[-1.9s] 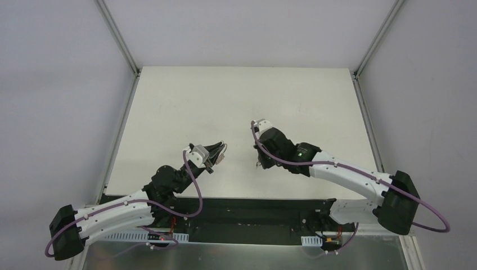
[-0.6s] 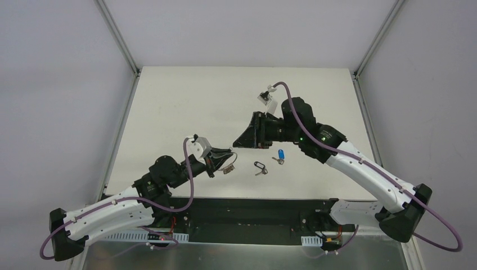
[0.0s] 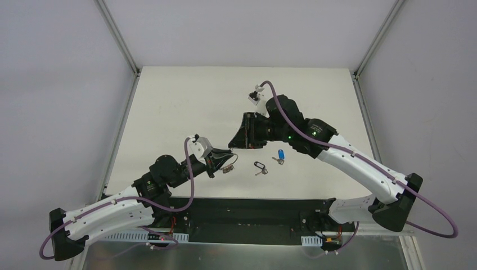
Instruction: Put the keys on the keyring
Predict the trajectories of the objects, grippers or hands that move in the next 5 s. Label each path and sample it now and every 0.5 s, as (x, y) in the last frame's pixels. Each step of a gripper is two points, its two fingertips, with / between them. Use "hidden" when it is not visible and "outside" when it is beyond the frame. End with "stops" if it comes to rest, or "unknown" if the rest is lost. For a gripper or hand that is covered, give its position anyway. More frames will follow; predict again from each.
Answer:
large metal keyring with clips: (229, 162) (228, 162) (227, 162) (226, 161) (221, 156) (215, 150) (218, 154) (227, 161) (229, 163) stops
robot's left gripper: (232, 152)/(233, 153) (232, 152)/(232, 153) (231, 151)/(231, 152) (227, 148)/(228, 149) (226, 145)/(227, 146) (213, 135)/(214, 136) (217, 138)/(218, 139) (231, 153)/(231, 154) (235, 158)/(236, 159) stops
robot's right gripper: (229, 145)/(233, 144) (229, 148)/(232, 148) (230, 149)/(230, 149) (227, 149)/(227, 149) (226, 148)/(226, 148) (224, 172)/(224, 172) (228, 170)/(232, 166) (237, 149)/(244, 146) (236, 155)/(241, 153) (234, 155)/(239, 153) (232, 155)/(236, 154)

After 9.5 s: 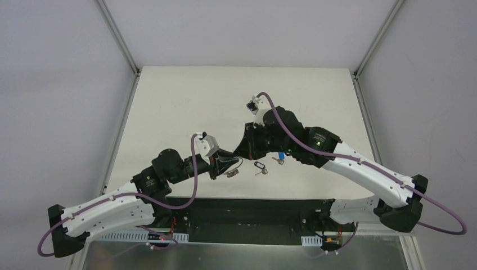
large metal keyring with clips: (233, 166) (233, 166) (233, 166) (232, 164) (227, 159) (222, 152) hidden hidden (223, 148) stops
robot's left gripper: (236, 154)/(238, 158) (236, 155)/(238, 159) (237, 155)/(238, 157) (237, 155)/(238, 156) (232, 149)/(233, 150) (224, 137)/(225, 137) (219, 132)/(220, 132) (221, 135)/(225, 136) (231, 119)/(254, 129) (184, 128)/(209, 132) (176, 138)/(201, 142)
robot's right gripper: (235, 153)/(235, 153) (235, 153)/(235, 153) (234, 153)/(234, 153) (234, 152)/(234, 152) (244, 153)/(253, 149) (251, 163)/(262, 157) (253, 160)/(265, 155) (254, 162)/(266, 157) (250, 164)/(263, 159) (226, 160)/(234, 158) (212, 152)/(212, 152)

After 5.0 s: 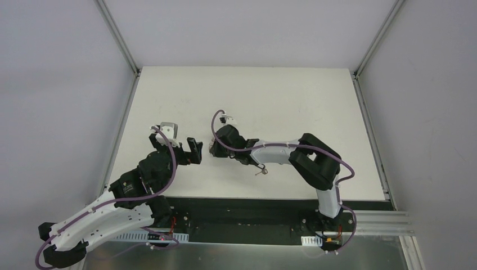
large metal keyring with clips: (221, 148) (232, 157) (243, 166) (259, 175) (259, 175) (259, 175) (259, 175) (258, 175) (247, 178) stops
key with black tag: (261, 168) (261, 168) (261, 168) (267, 170) (267, 170) hidden hidden hidden (246, 180) (249, 180) (250, 179)
robot's left gripper: (176, 139)/(201, 142) (176, 139)/(201, 143) (180, 140)/(204, 144) (186, 139)/(210, 144) (193, 141)/(216, 147) (198, 142)/(220, 149) (199, 142)/(221, 149) (200, 142)/(223, 149) (202, 143)/(224, 150) (226, 147)/(239, 166) (240, 157)/(245, 183)
robot's right gripper: (211, 150)/(211, 150) (211, 144)/(211, 144) (237, 169)/(237, 169) (246, 160)/(250, 160) (245, 178)/(251, 178) (250, 181)/(257, 183) (250, 182)/(255, 184) (254, 184)/(254, 184) (250, 177)/(250, 177) (257, 174)/(257, 174) (255, 176)/(255, 176)

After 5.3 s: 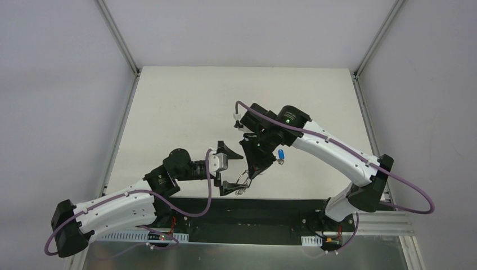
large metal keyring with clips: (243, 181) (239, 177) (237, 176) (238, 177) (238, 176) (238, 174) (237, 172) (236, 170) (234, 167) stops
robot's left gripper: (243, 158)/(247, 185) (246, 158)/(248, 180) (247, 168)/(247, 175) (247, 170)/(247, 176) (246, 173)/(246, 176) (246, 171)/(246, 173) (245, 165)/(246, 166) (242, 161)/(243, 163) (241, 161)/(242, 162) (238, 155)/(243, 167) (234, 149)/(245, 169)
robot's right gripper: (251, 176)/(251, 176) (245, 174)/(245, 174) (244, 173)/(244, 173) (243, 174)/(243, 174) (243, 175)/(243, 175) (238, 168)/(246, 166) (241, 163)/(249, 159) (237, 158)/(242, 155) (238, 156)/(239, 156) stops

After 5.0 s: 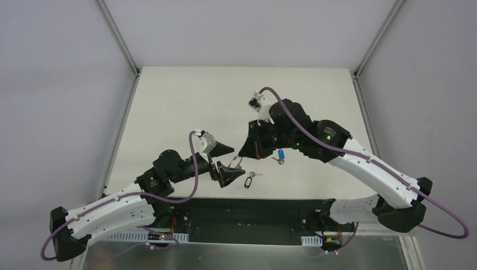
large metal keyring with clips: (236, 164) (237, 160) (236, 155) (235, 154) (235, 155) (234, 159) stops
robot's left gripper: (234, 149)/(245, 169) (228, 145)/(243, 163) (230, 145)/(242, 162) (232, 142)/(241, 155) (234, 144)/(240, 153) stops

